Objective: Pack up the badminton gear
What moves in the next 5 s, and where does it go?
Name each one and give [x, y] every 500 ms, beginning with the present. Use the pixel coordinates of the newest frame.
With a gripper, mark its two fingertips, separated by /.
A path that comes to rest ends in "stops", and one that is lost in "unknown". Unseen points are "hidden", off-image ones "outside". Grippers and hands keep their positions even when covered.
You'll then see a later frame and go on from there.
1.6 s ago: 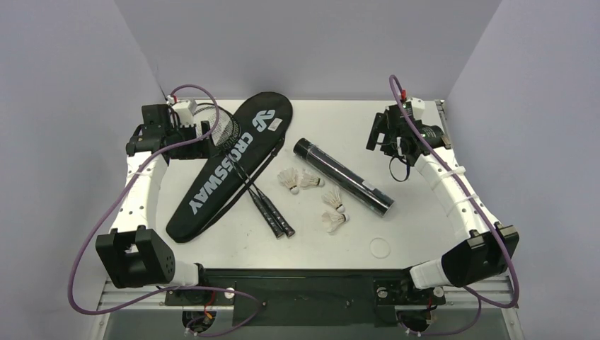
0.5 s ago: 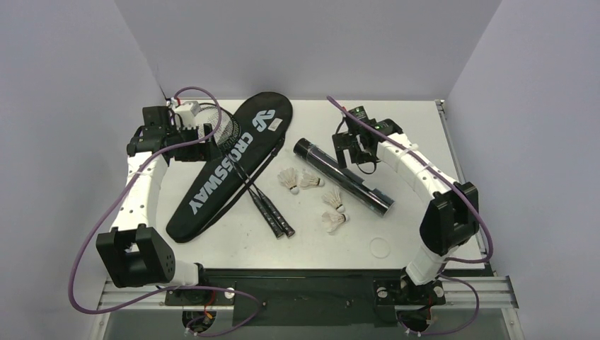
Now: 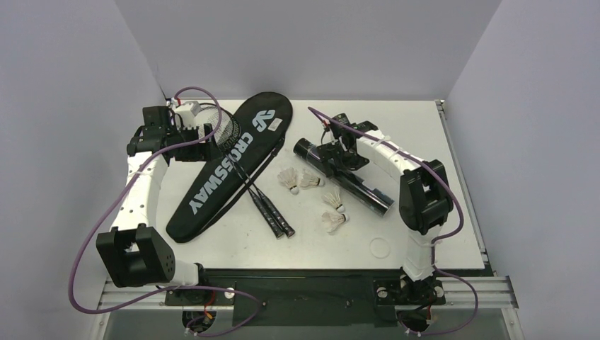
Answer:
black shuttlecock tube: [343, 177] [350, 173] [357, 169] [358, 170] [361, 163] [347, 143] [323, 130] [303, 131] [288, 138] [283, 144] [267, 154]
robot's left gripper: [199, 155]/[222, 155] [200, 155]/[222, 155] [200, 155]/[223, 155] [200, 155]/[223, 155] [203, 156]/[225, 155] [236, 143]/[255, 147] [268, 150]/[282, 162] [270, 148]/[282, 165] [271, 150]/[283, 171] [271, 152]/[280, 171] [251, 159]/[261, 176]
robot's right gripper: [330, 177]/[353, 168] [331, 173]/[352, 165] [344, 166]/[362, 161] [344, 170]/[364, 167] [349, 165]/[366, 163] [340, 124]/[357, 132] [318, 117]/[331, 130] [301, 121]/[312, 135] [281, 131]/[291, 145] [276, 134]/[287, 147] [306, 135]/[318, 151]

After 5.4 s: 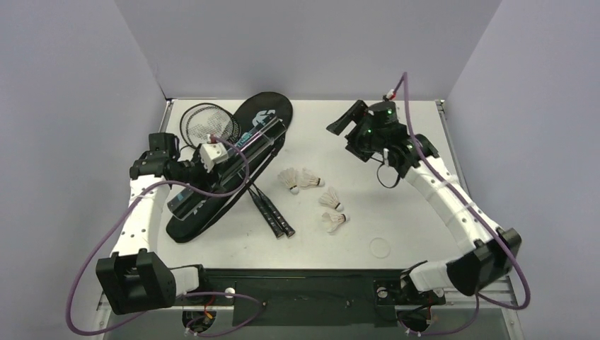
black shuttlecock tube: [227, 167] [209, 165] [201, 166] [207, 170] [210, 168] [210, 162] [221, 174] [227, 178] [226, 177] stops
white feather shuttlecock: [289, 180] [289, 180] [289, 180] [289, 180] [291, 184] [290, 170] [322, 136] [298, 124] [285, 129] [273, 140] [270, 143]
robot's left gripper: [215, 172]/[225, 190] [198, 172]/[209, 189] [191, 171]/[202, 188] [198, 176]/[209, 193] [201, 172]/[210, 191] [199, 166]/[209, 186] [210, 177]/[216, 199] [218, 181]/[221, 204] [218, 180]/[222, 202] stops
robot's right gripper: [328, 129]/[344, 144] [283, 141]/[301, 148] [286, 158]/[300, 162] [284, 169]/[294, 172] [291, 174]/[292, 174] [298, 159]/[298, 159] [338, 126]/[338, 126] [315, 116]/[315, 116] [300, 121]/[300, 121] [280, 133]/[284, 136] [278, 135]/[288, 141]

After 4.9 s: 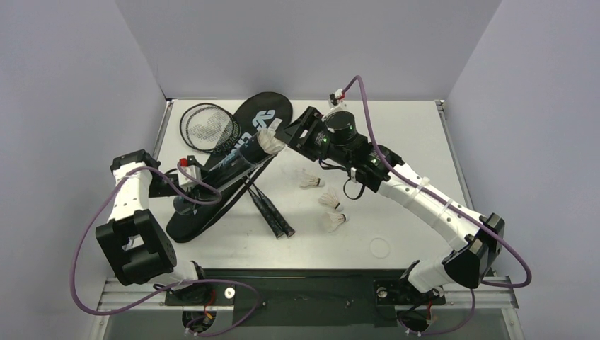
black shuttlecock tube: [225, 173] [229, 173] [229, 174] [232, 174] [236, 174] [236, 174] [236, 174] [235, 174] [235, 175] [236, 176] [237, 181]
white feather shuttlecock: [269, 143] [273, 145] [273, 146] [278, 147] [285, 147] [283, 148] [280, 149] [278, 150] hidden hidden hidden
robot's left gripper: [218, 176]/[222, 198] [220, 175]/[224, 197] [221, 175]/[225, 197] [224, 174]/[226, 197] [226, 175]/[229, 198] [226, 175]/[229, 198] [228, 175]/[230, 198] [228, 175]/[231, 198] [228, 176]/[230, 199] [229, 178]/[231, 201] [229, 190]/[230, 211]
robot's right gripper: [277, 135]/[287, 141] [284, 130]/[294, 135] [281, 147]/[287, 149] [271, 152]/[282, 154] [289, 144]/[299, 147] [292, 145]/[301, 147] [295, 149]/[303, 150] [287, 152]/[295, 152] [284, 155]/[294, 154] [305, 132]/[322, 135] [321, 141]/[342, 145]

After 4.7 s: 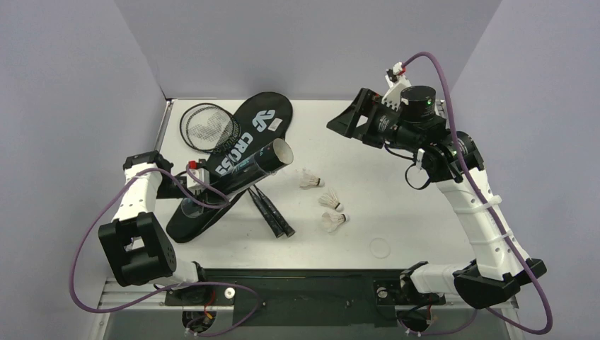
black shuttlecock tube: [237, 178] [236, 184] [236, 190] [235, 194] [235, 194] [234, 194] stops
white feather shuttlecock: [311, 179] [311, 179] [311, 179] [311, 179] [311, 179] [311, 180] [310, 177] [313, 158] [312, 140] [286, 142] [283, 152]
robot's left gripper: [229, 181]/[231, 203] [227, 193]/[228, 215] stops
robot's right gripper: [327, 123]/[345, 128] [309, 159]/[326, 159] [299, 157]/[313, 156] [299, 169]/[311, 167] [302, 169]/[312, 167] [306, 174]/[311, 173] [311, 172]/[311, 172] [331, 148]/[331, 148] [319, 134]/[319, 134] [293, 138]/[293, 138] [291, 144]/[291, 144]

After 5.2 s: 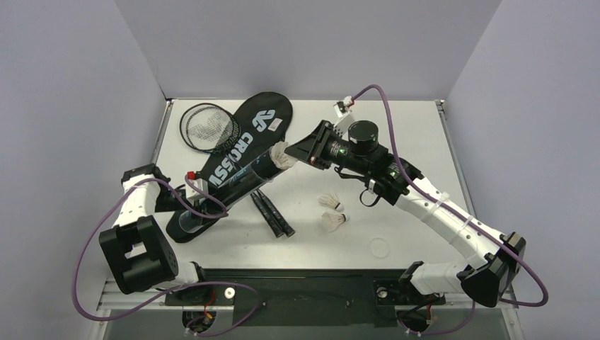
robot's right gripper: [286, 150]/[288, 151] [275, 164]/[284, 165] [287, 156]/[298, 159] [285, 157]/[294, 159] [279, 163]/[287, 164] [281, 158]/[292, 160] [320, 146]/[336, 150] [324, 180]/[342, 182] [321, 180]/[334, 181] [324, 184]/[332, 184] [330, 188]/[330, 188]

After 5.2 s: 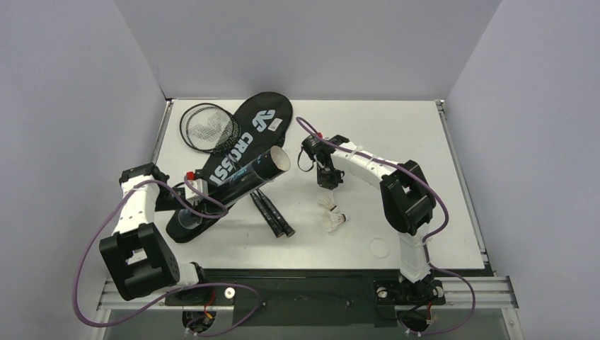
white feather shuttlecock: [329, 201] [323, 180] [321, 140] [303, 131] [284, 138] [276, 148] [274, 149] [273, 149] hidden hidden hidden
robot's right gripper: [331, 188]/[331, 188] [332, 167]/[332, 167] [342, 126]/[342, 126] [311, 121]/[311, 121] [296, 129]/[296, 129] [282, 142]/[288, 145] [288, 141]/[296, 144] [280, 152]/[287, 154] [273, 160]/[280, 160] [285, 149]/[299, 152] [323, 181]/[341, 180]

